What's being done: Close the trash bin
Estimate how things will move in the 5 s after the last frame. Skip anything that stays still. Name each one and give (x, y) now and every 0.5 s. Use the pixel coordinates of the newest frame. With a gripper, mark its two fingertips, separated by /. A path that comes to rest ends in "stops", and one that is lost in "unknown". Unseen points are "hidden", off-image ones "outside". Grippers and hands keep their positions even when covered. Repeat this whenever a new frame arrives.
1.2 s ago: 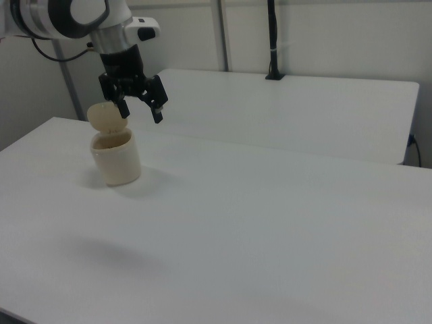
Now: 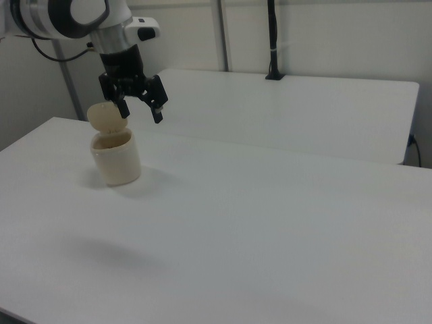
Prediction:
gripper: (159, 121)/(129, 117) (159, 121)/(129, 117) (159, 121)/(129, 117) (152, 121)/(122, 114) (140, 110)/(114, 98) (117, 102)/(109, 86) (115, 87)/(115, 84) (105, 100)/(105, 99) (103, 101)/(103, 101) (104, 103)/(104, 103) (108, 109)/(108, 108)

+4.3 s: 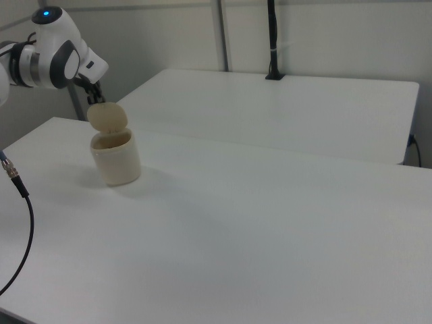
small cream trash bin with hinged lid: (114, 146) (114, 148) (114, 150) (115, 153) (116, 156) stops
gripper: (103, 102)/(103, 102) (106, 105)/(106, 105) (111, 115)/(111, 115) (111, 130)/(111, 129) (111, 141)/(111, 141) (112, 144)/(112, 144) (111, 137)/(111, 137) (113, 118)/(113, 118) (117, 119)/(116, 118) (132, 126)/(126, 123) (162, 126)/(132, 121)

